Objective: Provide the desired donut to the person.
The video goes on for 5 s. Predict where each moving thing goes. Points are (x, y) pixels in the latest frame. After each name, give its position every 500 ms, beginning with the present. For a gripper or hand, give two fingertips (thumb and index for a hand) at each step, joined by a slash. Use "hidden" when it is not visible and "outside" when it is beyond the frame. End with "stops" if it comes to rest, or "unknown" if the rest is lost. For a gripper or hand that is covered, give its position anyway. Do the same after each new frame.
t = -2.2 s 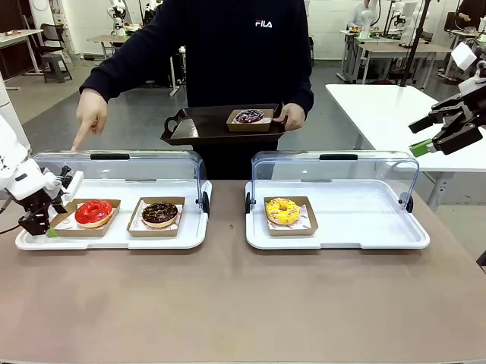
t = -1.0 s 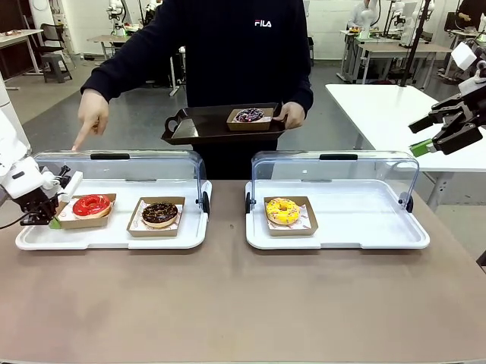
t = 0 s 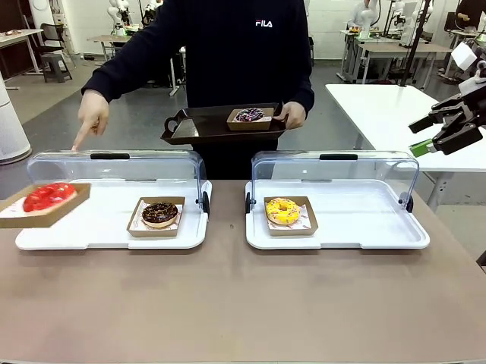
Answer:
red glazed donut in a cardboard box: (40, 205) (11, 165) (12, 168) (13, 171) (14, 173) (14, 173) (14, 173) (14, 173) (22, 171) (83, 147) (157, 118)
dark serving tray with handles: (224, 124) (228, 127) (227, 124) (226, 121) (225, 118) (224, 119) (224, 134) (223, 138) stops
white-drizzled dark donut in a cardboard box: (250, 119) (254, 121) (253, 119) (251, 116) (251, 113) (252, 114) (256, 130) (254, 133) stops
hand on the left: (95, 132)/(74, 150) (166, 127)/(166, 140) (167, 124)/(165, 133) (168, 121)/(165, 127) (168, 118)/(162, 121) (160, 118)/(153, 123) (160, 128)/(149, 142) (158, 133)/(147, 145) stops
hand on the right: (274, 118)/(283, 128) (278, 120)/(289, 130) (282, 119)/(288, 128) (286, 118)/(288, 126) (289, 116)/(288, 124) (290, 113)/(291, 121) (294, 122)/(298, 138) (292, 125)/(297, 141) (290, 126)/(295, 142) stops
robot's left gripper: (1, 227)/(2, 227) outside outside outside outside outside outside outside outside (51, 154)/(51, 153) (140, 123)/(140, 123)

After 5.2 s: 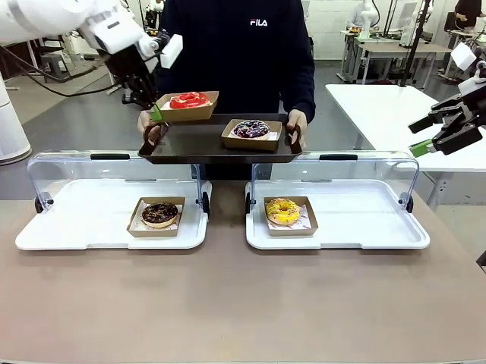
red glazed donut in a cardboard box: (186, 106) (188, 125) (188, 134) (188, 135) (188, 135) (188, 134) (203, 130) (228, 124) (253, 118) (319, 105) (359, 111)
dark serving tray with handles: (220, 139) (220, 139) (220, 139) (220, 139) (220, 139) (220, 138) (232, 133) (253, 125) (273, 118) (328, 105) (358, 108)
white-drizzled dark donut in a cardboard box: (251, 134) (251, 134) (251, 134) (251, 134) (251, 134) (251, 134) (262, 128) (278, 119) (295, 109) (336, 96) (357, 96)
hand on the left: (156, 134)/(148, 145) (156, 135)/(148, 145) (156, 135)/(148, 145) (156, 134)/(148, 145) (156, 132)/(148, 144) (156, 131)/(148, 144) (172, 126)/(168, 141) (200, 120)/(202, 138) (227, 113)/(235, 134) (305, 103)/(317, 123) (358, 118)/(358, 129)
hand on the right: (289, 127)/(294, 142) (289, 127)/(294, 142) (289, 127)/(294, 142) (289, 127)/(294, 142) (289, 127)/(294, 142) (289, 127)/(294, 142) (293, 121)/(299, 133) (300, 111)/(308, 118) (307, 100)/(317, 104) (328, 87)/(339, 88) (344, 87)/(351, 89)
robot's left gripper: (156, 118)/(156, 118) (167, 137)/(168, 137) (160, 149)/(169, 129) (158, 143)/(169, 121) (151, 142)/(163, 120) (150, 144)/(162, 123) (150, 144)/(162, 122) (150, 144)/(162, 122) (140, 143)/(153, 122) (49, 155)/(65, 133) (14, 189)/(25, 164)

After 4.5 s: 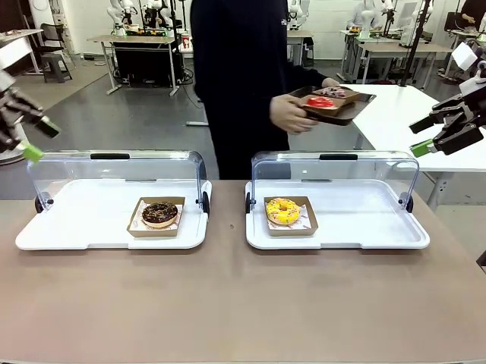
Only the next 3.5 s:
red glazed donut in a cardboard box: (319, 105) (359, 111) hidden hidden hidden (414, 142) stops
dark serving tray with handles: (328, 105) (358, 108) (378, 120) (398, 132) (407, 138) stops
white-drizzled dark donut in a cardboard box: (336, 96) (357, 96) hidden hidden hidden (397, 127) stops
hand on the left: (305, 103)/(317, 123) (358, 118)/(358, 129) (386, 126)/(389, 137) (415, 134)/(419, 146) (419, 141)/(424, 152) (385, 150)/(390, 160) (295, 170)/(296, 180) (296, 172)/(295, 183)
hand on the right: (328, 87)/(339, 88) (344, 87)/(351, 89) outside outside outside (368, 102)/(375, 101) outside (311, 141)/(317, 148)
robot's left gripper: (49, 155)/(65, 133) (14, 189)/(25, 164) outside stops

